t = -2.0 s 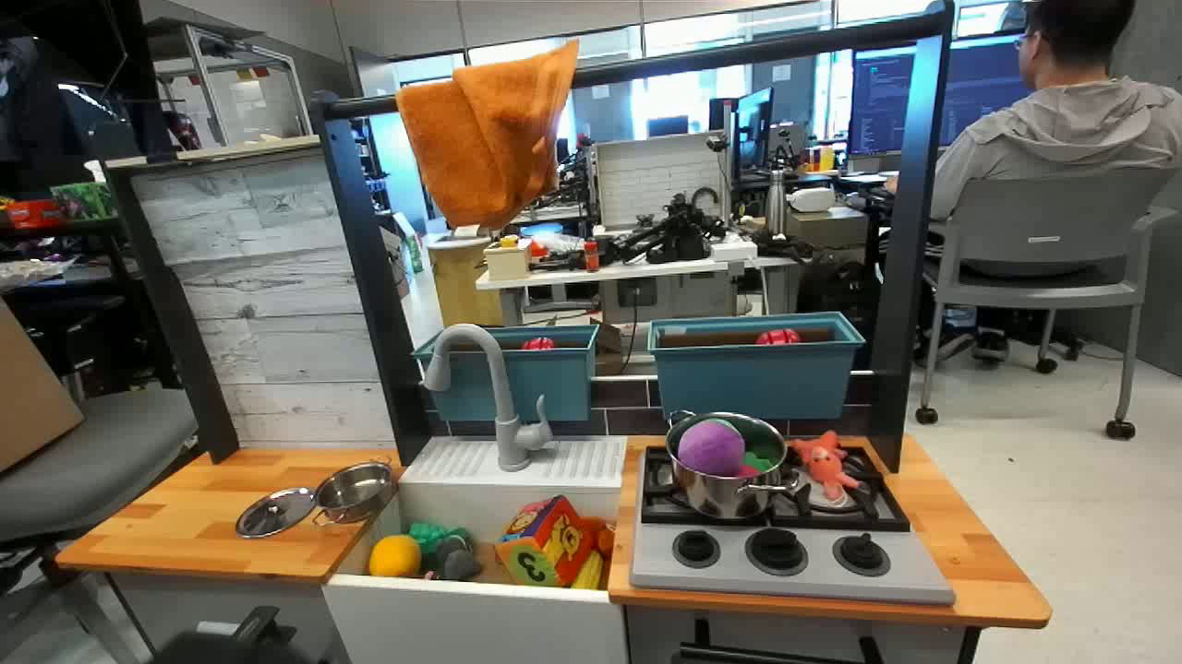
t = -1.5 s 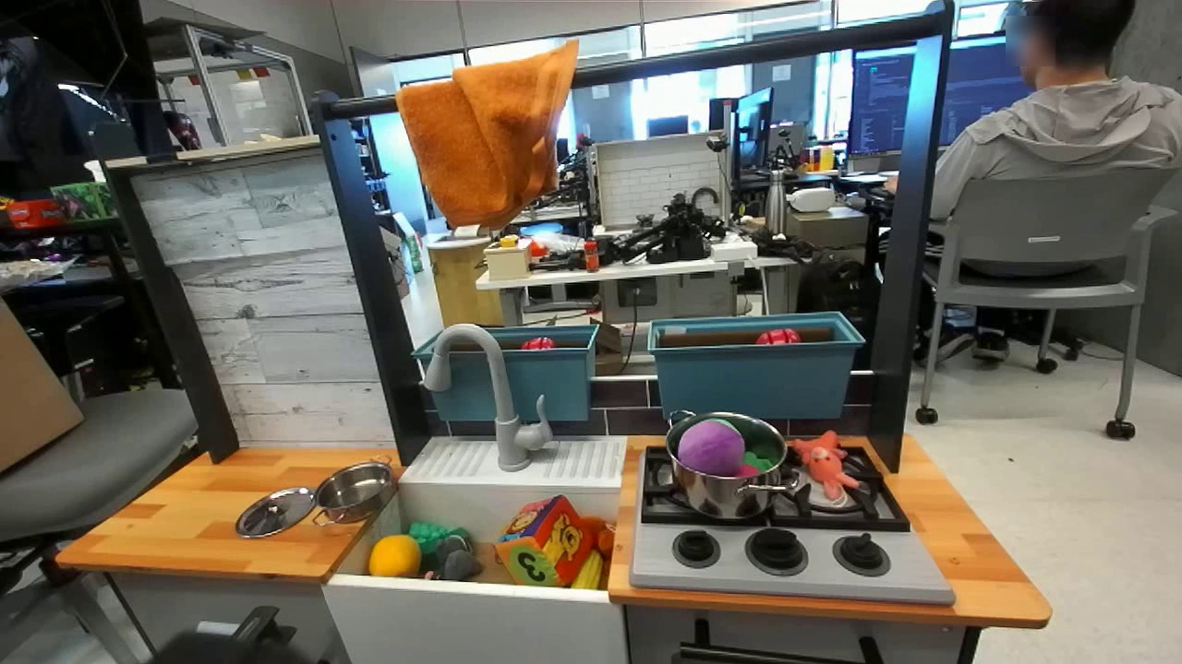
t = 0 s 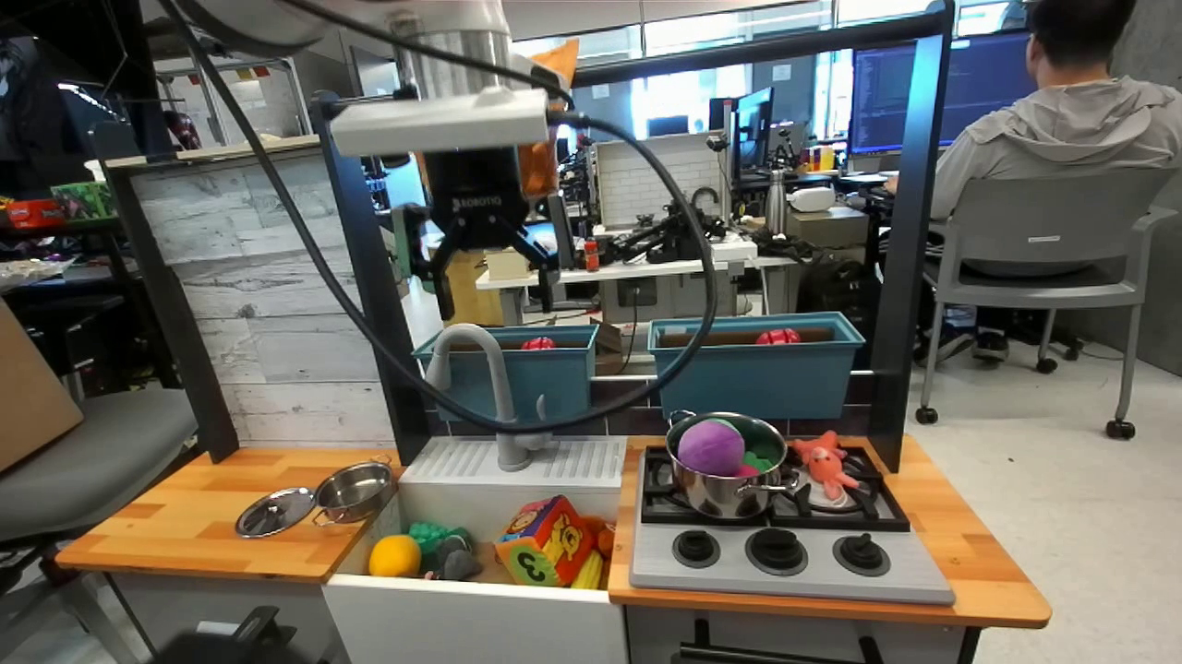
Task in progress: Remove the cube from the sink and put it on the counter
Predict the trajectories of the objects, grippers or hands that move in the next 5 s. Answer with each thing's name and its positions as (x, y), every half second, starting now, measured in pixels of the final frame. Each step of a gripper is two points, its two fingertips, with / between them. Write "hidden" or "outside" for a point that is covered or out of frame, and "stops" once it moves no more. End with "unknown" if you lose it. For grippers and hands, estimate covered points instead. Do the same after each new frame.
colorful fabric number cube: (545, 544) (545, 544) (545, 544) (545, 544) (545, 544) (533, 541) (516, 540) (512, 540) (512, 540) (512, 540) (524, 537)
gripper: (544, 311)/(454, 318) (560, 406)/(477, 411) (566, 445)/(495, 449) (588, 480)/(524, 483) (620, 512)/(554, 511) (619, 542)/(550, 541) (564, 527)/(500, 530) (564, 537)/(499, 539) (529, 506)/(466, 504) (519, 521)/(458, 515) (551, 529)/(490, 524)

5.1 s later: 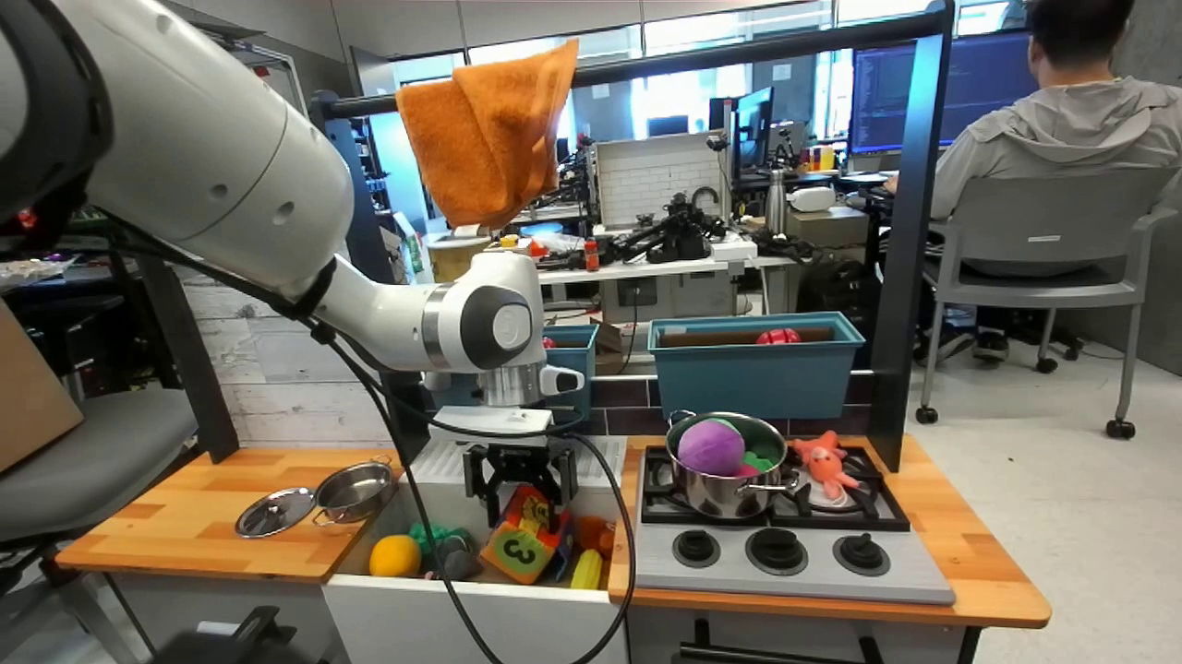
colorful fabric number cube: (526, 537) (540, 528) (554, 520) (549, 509) (510, 506) (450, 502) (344, 454) (255, 412) (236, 396) (224, 388) (234, 409)
gripper: (553, 530)/(496, 526) (554, 529)/(525, 529) (571, 522)/(551, 524) (563, 490)/(543, 494) (516, 479)/(492, 484) (481, 508)/(455, 517) (375, 509)/(348, 522) (243, 368)/(216, 381) (211, 331)/(183, 341) (239, 380)/(214, 390) (249, 399)/(226, 409)

